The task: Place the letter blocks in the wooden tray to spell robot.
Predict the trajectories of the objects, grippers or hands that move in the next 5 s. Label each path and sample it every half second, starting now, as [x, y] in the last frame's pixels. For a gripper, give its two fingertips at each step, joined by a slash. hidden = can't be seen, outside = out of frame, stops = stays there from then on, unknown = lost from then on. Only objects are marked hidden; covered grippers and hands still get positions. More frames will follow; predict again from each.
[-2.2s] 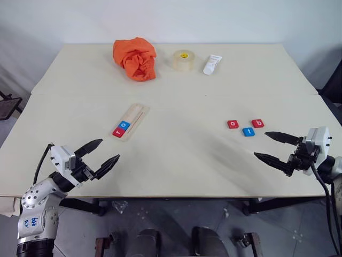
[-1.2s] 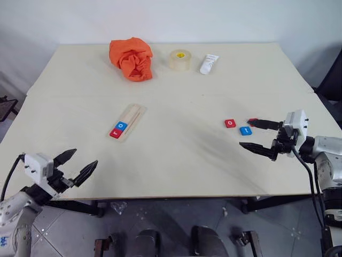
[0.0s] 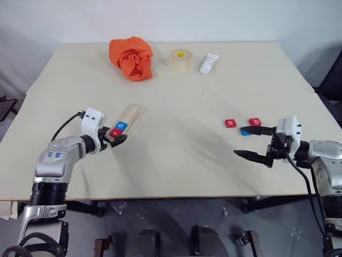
wooden tray: [127, 122] [126, 123] [126, 123] [127, 122] [128, 122] [135, 124] [160, 135] [185, 147] [201, 159] [204, 164] [203, 164]
red letter r block: [116, 133] [115, 133] [114, 133] [116, 133] [117, 132] [122, 133] [143, 140] [165, 148] [179, 156] [182, 160] [181, 159]
blue letter o block: [121, 126] [120, 126] [120, 126] [121, 126] [122, 126] [128, 127] [152, 137] [175, 146] [190, 156] [193, 161] [193, 160]
left gripper: [110, 128]/[127, 135] [114, 126]/[130, 133] [113, 127]/[130, 134] [113, 128]/[129, 135] [113, 128]/[129, 135] [118, 129]/[132, 138] [141, 135]/[151, 148] [165, 141]/[169, 158] [180, 147]/[182, 168] [183, 149]/[185, 172] [171, 144]/[173, 168]
right gripper: [240, 128]/[234, 151] [240, 128]/[233, 151] [239, 127]/[233, 150] [240, 127]/[233, 150] [240, 127]/[233, 149] [241, 128]/[234, 150] [246, 134]/[239, 158] [250, 140]/[243, 165] [257, 144]/[249, 169] [262, 140]/[252, 165] [271, 139]/[256, 158]

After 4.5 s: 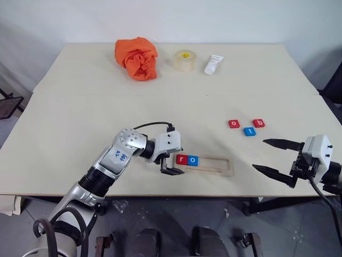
red letter b block: [259, 123] [258, 123] [257, 123] [257, 122] [256, 122] [255, 121] [254, 121] [255, 121] [252, 133] [248, 154] [244, 160]
left gripper: [183, 149]/[185, 172] [171, 144]/[173, 168] [159, 139]/[161, 164] [152, 138]/[154, 163] [152, 142]/[152, 169] [154, 144]/[156, 172] [156, 144]/[160, 172] [154, 146]/[158, 175] [154, 147]/[157, 175] [156, 145]/[157, 173] [158, 144]/[158, 172]
right gripper: [262, 140]/[252, 165] [271, 139]/[256, 158] [279, 137]/[261, 152] [284, 135]/[263, 145] [285, 131]/[263, 139] [276, 121]/[257, 127] [263, 115]/[247, 120] [261, 116]/[248, 120] [257, 129]/[246, 132] [254, 149]/[242, 151] [252, 150]/[237, 156]

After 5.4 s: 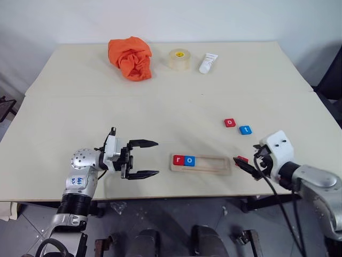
red letter b block: [242, 161] [239, 159] [236, 156] [236, 156] [236, 156] [237, 156] [236, 155] [235, 155] [235, 157] stops
right gripper: [253, 146]/[233, 157] [249, 151]/[239, 161] [245, 156]/[243, 162] [243, 148]/[241, 155] [244, 141]/[238, 154] [248, 141]/[240, 158] [249, 139]/[240, 158] [244, 128]/[233, 146] [246, 137]/[239, 155] [241, 131]/[233, 150] [237, 129]/[231, 148]

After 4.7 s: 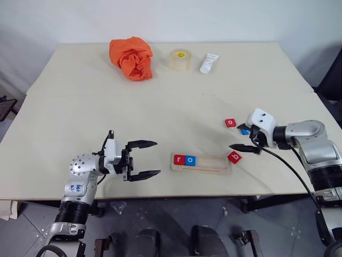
red letter b block: [234, 157] [238, 158] [242, 159] [244, 160] [242, 159] [234, 153] [227, 148] [212, 154] [202, 159] stops
left gripper: [157, 143]/[161, 171] [157, 143]/[161, 170] [157, 142]/[161, 170] [158, 143]/[161, 170] [157, 145]/[160, 172] [155, 147]/[157, 175] [153, 150]/[155, 178] [153, 151]/[153, 179] stops
right gripper: [237, 127]/[229, 146] [238, 130]/[232, 149] [241, 132]/[236, 152] [245, 136]/[243, 158] [243, 146]/[247, 167] [235, 144]/[239, 161] [228, 142]/[230, 155] [213, 148]/[213, 160] [203, 154]/[203, 166] [202, 152]/[202, 169] [200, 150]/[201, 173]

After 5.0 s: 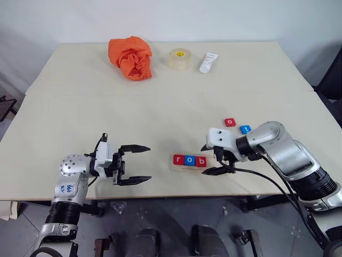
right gripper: [200, 150]/[201, 173] [199, 168]/[200, 173] [200, 167]/[201, 168] [198, 165]/[198, 168] [220, 147]/[219, 163] [265, 136]/[252, 150] [268, 134]/[254, 147] [270, 128]/[254, 141] [247, 114]/[229, 123] [234, 114]/[220, 126] [239, 115]/[227, 124]

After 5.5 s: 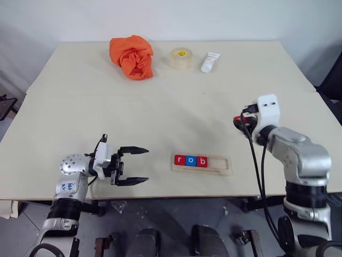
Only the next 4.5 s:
red letter o block: [240, 120] [244, 145] [246, 158] [246, 160] [246, 160] [245, 157] [231, 155] [216, 157] [214, 160] [212, 162]
left gripper: [149, 151]/[149, 178] [152, 145]/[152, 172] [154, 145]/[154, 171] [153, 147]/[153, 173] [151, 150]/[150, 177] [150, 151]/[150, 179] [151, 151]/[151, 179] stops
right gripper: [245, 117]/[234, 122] [250, 142]/[237, 146] [254, 149]/[239, 156] [253, 147]/[240, 160] [247, 148]/[243, 168] [244, 149]/[242, 164] [229, 150]/[228, 161] [214, 152]/[214, 164] [212, 154]/[212, 166] [211, 156]/[210, 168]

